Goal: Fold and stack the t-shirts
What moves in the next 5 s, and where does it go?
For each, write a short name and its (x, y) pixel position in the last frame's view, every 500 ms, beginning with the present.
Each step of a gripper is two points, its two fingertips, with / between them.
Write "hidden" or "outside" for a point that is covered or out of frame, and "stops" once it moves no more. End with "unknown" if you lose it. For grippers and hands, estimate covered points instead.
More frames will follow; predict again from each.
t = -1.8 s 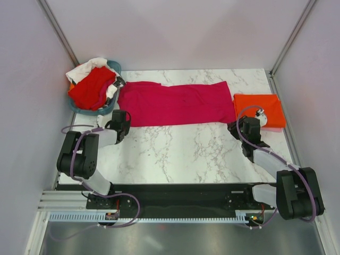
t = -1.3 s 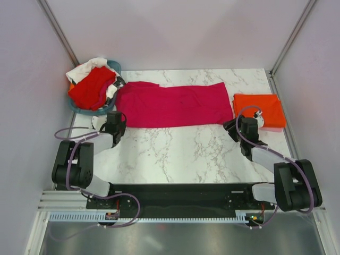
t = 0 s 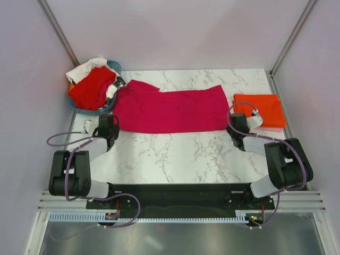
magenta t-shirt: (169, 110) (169, 110) (168, 111) (168, 111) (163, 110) (164, 113) (167, 122) (169, 132) (169, 133) (173, 111) (171, 73)
robot's left gripper: (116, 127)/(116, 127) (116, 132)/(116, 132) (116, 132)/(116, 132) (116, 133)/(116, 133) (115, 130)/(115, 130) (108, 122)/(108, 122) (106, 128)/(106, 128) (115, 152)/(115, 152) (114, 149)/(114, 149) (115, 96)/(115, 96) (105, 17)/(105, 17)
robot's right gripper: (230, 125)/(233, 129) (227, 124)/(231, 129) (222, 127)/(226, 132) (226, 128)/(226, 128) (230, 119)/(230, 119) (237, 108)/(237, 108) (244, 113)/(244, 113) (246, 144)/(246, 144) (240, 141)/(240, 141) (230, 85)/(230, 85) (243, 17)/(243, 17)

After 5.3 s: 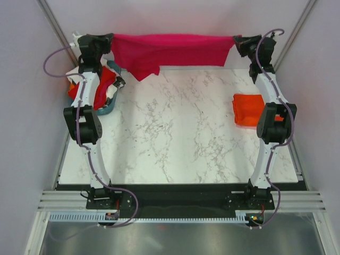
magenta t-shirt: (167, 52) (175, 78) (177, 87) (176, 93) (173, 106) (174, 119) (173, 125) stops
robot's left gripper: (112, 34)/(112, 34) (125, 76)/(125, 76) (128, 85)/(128, 85) (127, 93)/(127, 93) (124, 119)/(124, 119) (122, 139)/(122, 139) (113, 153)/(118, 141) (110, 125)/(119, 115) (124, 111)/(133, 103) (131, 105)/(141, 98) (131, 112)/(140, 105)
robot's right gripper: (234, 38)/(234, 38) (225, 86)/(225, 86) (227, 95)/(227, 95) (228, 100)/(228, 100) (229, 116)/(229, 116) (235, 134)/(235, 134) (238, 136)/(244, 141) (219, 114)/(224, 116) (222, 105)/(222, 105) (224, 100)/(224, 100) (226, 97)/(226, 97)

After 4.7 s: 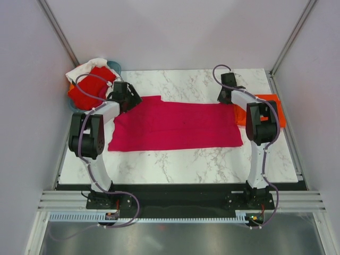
robot's left gripper: (132, 107)/(141, 100) (130, 112)/(139, 105) (129, 108)/(139, 102) (136, 90)/(147, 85) (144, 95)/(149, 94) (146, 99)/(148, 99) (149, 108)/(149, 108) (145, 93)/(145, 93) (142, 92)/(148, 91) (132, 92)/(142, 89) (135, 95)/(145, 92)
robot's right gripper: (224, 101)/(224, 101) (230, 96)/(230, 96) (224, 95)/(228, 97) (221, 97)/(227, 99) (222, 97)/(228, 100) (223, 97)/(230, 100) (223, 97)/(229, 101) (222, 97)/(228, 100) (221, 97)/(227, 101) (220, 96)/(228, 100) (209, 95)/(218, 99)

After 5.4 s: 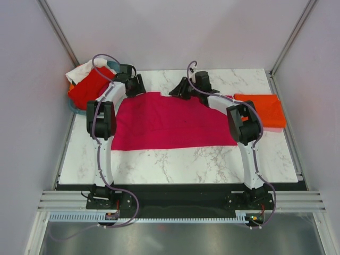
robot's left gripper: (137, 95)/(146, 92) (138, 95)/(147, 93) (141, 98)/(148, 95) (148, 108)/(152, 107) (148, 112)/(154, 111) (129, 104)/(138, 100) (136, 109)/(138, 108) (138, 106)/(138, 106) (132, 83)/(132, 83) (129, 90)/(133, 88) (122, 97)/(130, 94)
robot's right gripper: (170, 94)/(173, 95) (153, 104)/(153, 104) (152, 105)/(152, 105) (152, 106)/(152, 106) (152, 105)/(152, 105) (152, 106)/(152, 106) (152, 106)/(152, 106) (152, 106)/(152, 106) (152, 104)/(154, 107) (153, 102)/(157, 106) (155, 96)/(159, 100)

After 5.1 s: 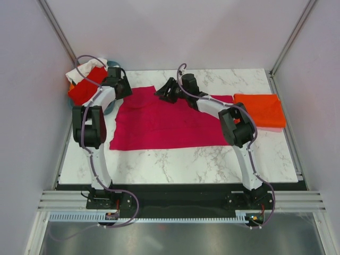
robot's left gripper: (123, 97)/(131, 94) (127, 100)/(135, 98) (131, 95)/(138, 93) (134, 86)/(148, 85) (136, 89)/(147, 88) (138, 92)/(146, 90) (142, 91)/(143, 91) (143, 89)/(143, 89) stops
robot's right gripper: (155, 94)/(160, 98) (167, 85)/(172, 88) (178, 83)/(183, 87) (180, 84)/(184, 88) (196, 75)/(202, 79) (209, 77)/(215, 82) (218, 84)/(227, 89) (221, 92)/(231, 95) (223, 93)/(233, 96) (226, 92)/(229, 93) (225, 92)/(234, 94)

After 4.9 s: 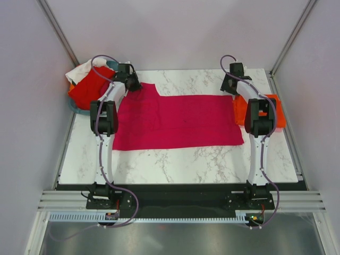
magenta t-shirt: (173, 120) (172, 117) (172, 117) (173, 118) (173, 119) (174, 121) (174, 124) (174, 126) stops
robot's left gripper: (142, 88)/(142, 88) (144, 80)/(144, 80) (144, 83)/(144, 83) (145, 81)/(145, 81) (141, 87)/(141, 87) (137, 92)/(137, 92) (134, 97)/(134, 97) (133, 102)/(133, 102) (132, 105)/(132, 105) (131, 112)/(131, 112) (132, 121)/(132, 121)
robot's right gripper: (225, 91)/(234, 94) (227, 94)/(231, 95) (229, 95)/(229, 95) (230, 91)/(230, 91) (231, 98)/(231, 98) (232, 104)/(232, 104) (235, 104)/(235, 104) (236, 106)/(236, 106) (237, 107)/(237, 107) (238, 113)/(238, 113) (238, 120)/(238, 120)

